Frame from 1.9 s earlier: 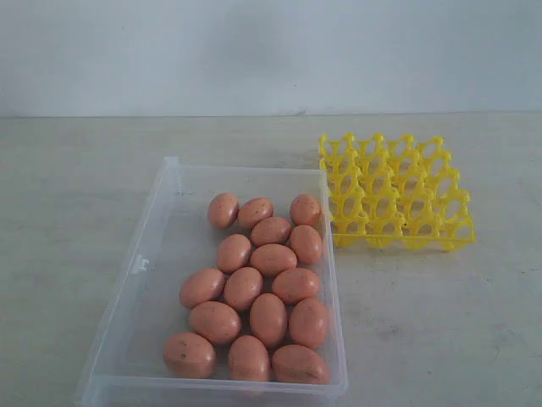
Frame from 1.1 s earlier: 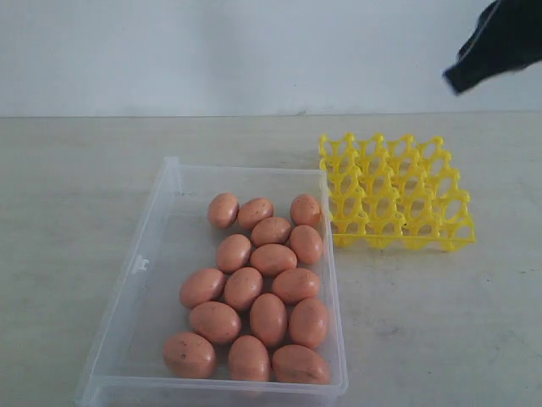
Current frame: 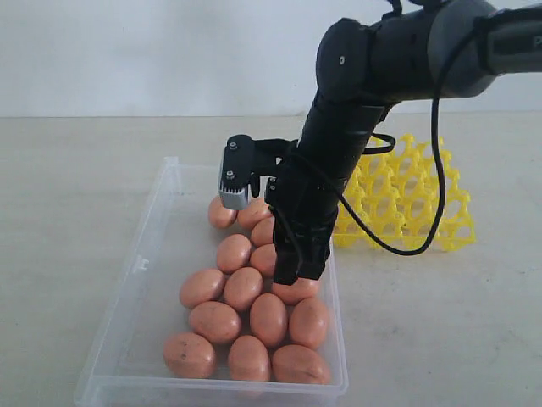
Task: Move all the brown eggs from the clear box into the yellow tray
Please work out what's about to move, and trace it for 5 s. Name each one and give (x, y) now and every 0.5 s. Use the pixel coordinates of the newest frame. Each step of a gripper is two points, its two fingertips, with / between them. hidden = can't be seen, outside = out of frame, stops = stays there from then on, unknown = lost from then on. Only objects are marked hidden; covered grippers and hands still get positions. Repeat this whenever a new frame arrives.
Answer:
brown egg: (296, 286) (296, 290) (296, 288) (351, 197) (394, 113) (388, 61) (348, 108) (341, 136) (343, 131) (343, 133) (340, 142)
robot's right gripper: (281, 279)/(279, 244) (289, 311)/(287, 277) (291, 313)/(291, 286) (258, 218)/(272, 193) (417, 107)/(453, 108) (372, 37)/(392, 49) (326, 98)/(343, 102) (324, 140)/(341, 138) (322, 124)/(339, 118) (329, 134)/(347, 127) (327, 138)/(347, 130)

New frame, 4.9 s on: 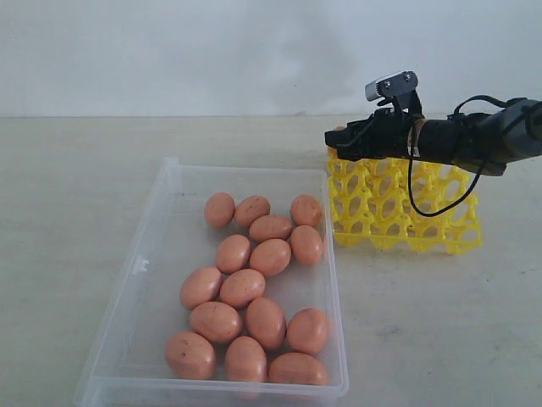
brown egg: (266, 323) (266, 323) (266, 323) (266, 323) (266, 323) (266, 323) (266, 323) (267, 323) (260, 284) (346, 97) (451, 85)
brown egg: (243, 288) (243, 288) (243, 288) (243, 288) (243, 288) (243, 288) (243, 288) (240, 289) (230, 283) (234, 275) (243, 273)
brown egg: (233, 254) (233, 254) (233, 254) (233, 254) (233, 254) (233, 254) (233, 254) (233, 254) (225, 249) (230, 238) (233, 237)
robot's right gripper: (327, 138)/(347, 129) (325, 124)/(345, 116) (313, 86)/(330, 78) (241, 102)/(241, 102) (321, 13)/(322, 13) (345, 199)/(345, 199) (258, 300)/(296, 285) (245, 330)/(282, 312) (243, 301)/(270, 287) (323, 82)/(357, 68) (445, 77)/(474, 85)

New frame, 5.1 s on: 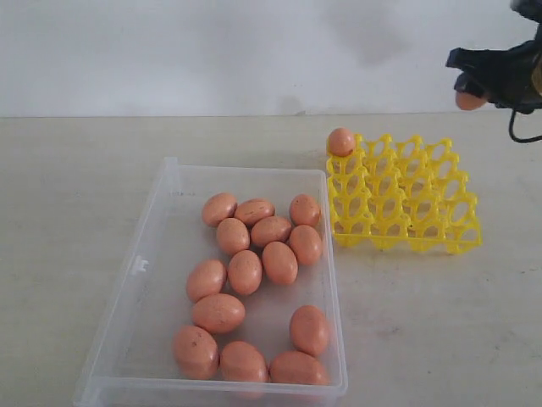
brown egg: (471, 92) hidden hidden hidden (375, 137) stops
robot's right gripper: (464, 82)/(492, 92) outside (377, 20)/(396, 21) (360, 108)/(377, 105) (363, 135)/(381, 131) (365, 136)/(384, 132) (362, 116)/(383, 112) outside outside (523, 26)/(523, 26) (274, 174)/(274, 174)

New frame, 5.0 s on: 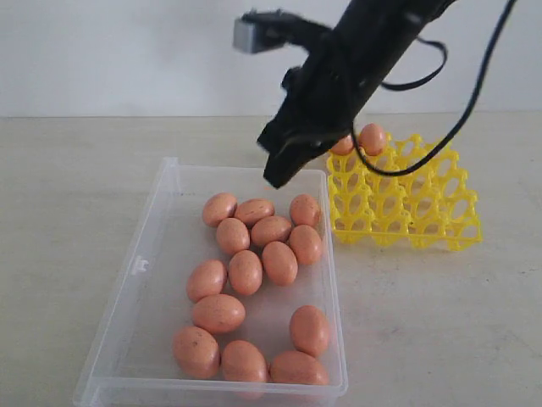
brown egg: (279, 264) (279, 266) (278, 263) (276, 245) (287, 170) hidden (401, 66) (412, 95) (416, 122) (409, 133) (408, 137)
brown egg: (218, 314) (218, 314) (218, 314) (218, 312) (220, 306) (223, 301) stops
brown egg: (245, 272) (242, 273) (239, 273) (237, 273) (249, 267) (259, 267) (276, 280) (295, 287) (302, 288) stops
brown egg: (207, 281) (205, 281) (202, 280) (197, 279) (201, 273) (214, 264) (221, 260) stops
brown egg: (196, 352) (196, 352) (197, 352) (198, 350) (202, 347) (206, 345) stops
robot's right gripper: (274, 174)/(274, 174) (261, 240)/(287, 222) (262, 271)/(288, 255) (262, 275)/(287, 260) (237, 150)/(267, 138) (403, 85)/(439, 87) (422, 31)/(442, 47) (405, 96)/(422, 102) (401, 112)/(419, 114) (391, 132)/(407, 133) (390, 133)/(407, 133)

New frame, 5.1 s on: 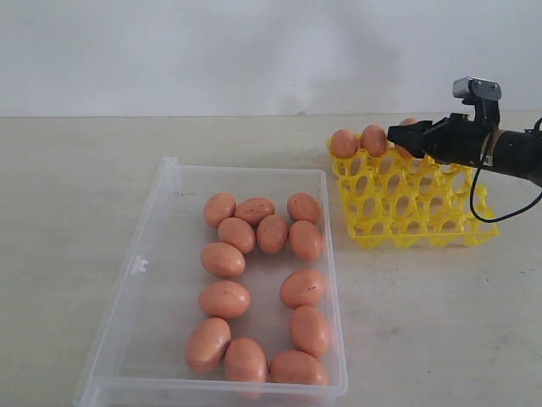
brown egg: (224, 300) (224, 300) (224, 300) (224, 300) (224, 300) (224, 300) (224, 300) (224, 300) hidden hidden (484, 103)
robot's right gripper: (389, 133)/(408, 133) (389, 121)/(411, 123) (389, 93)/(409, 95) (396, 51)/(396, 51) outside (446, 160)/(446, 160) (209, 300)/(217, 265) (214, 316)/(220, 283) (219, 318)/(227, 286) (242, 214)/(269, 191) (471, 71)/(502, 89)

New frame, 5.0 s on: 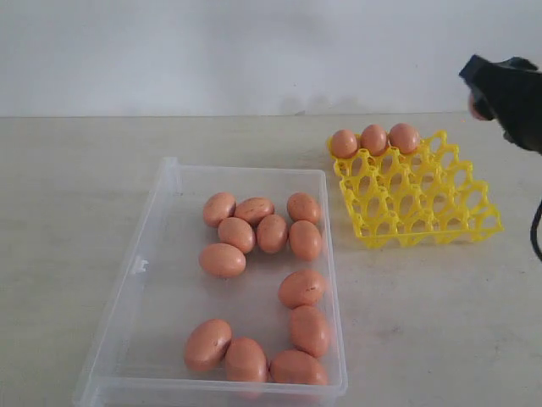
brown egg: (484, 103) (456, 83) (449, 97) (448, 124) (444, 134) (440, 137) stops
robot's right gripper: (471, 71)/(502, 89) (436, 34)/(440, 52) (430, 95)/(447, 97) (426, 126)/(443, 127) (428, 127)/(445, 128) (426, 129)/(444, 130) (421, 128)/(447, 129) (432, 96)/(459, 100) outside outside (298, 136)/(298, 136)

